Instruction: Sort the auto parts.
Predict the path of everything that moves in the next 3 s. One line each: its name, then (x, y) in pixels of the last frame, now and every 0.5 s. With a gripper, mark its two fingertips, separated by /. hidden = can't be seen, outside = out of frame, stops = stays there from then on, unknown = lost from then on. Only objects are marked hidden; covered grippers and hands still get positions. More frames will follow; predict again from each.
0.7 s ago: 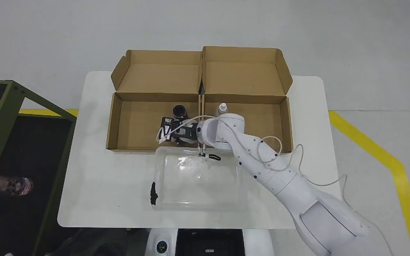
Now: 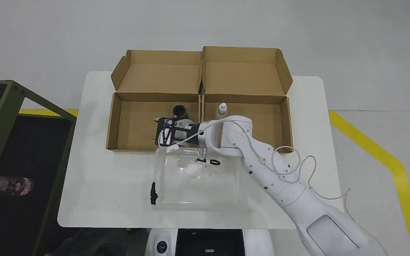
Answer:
robot's right gripper: (154, 142)/(158, 121) (167, 152)/(173, 128) (204, 154)/(215, 127) (239, 144)/(256, 121) (262, 144)/(285, 122) (270, 148)/(305, 119) (270, 148)/(305, 119)

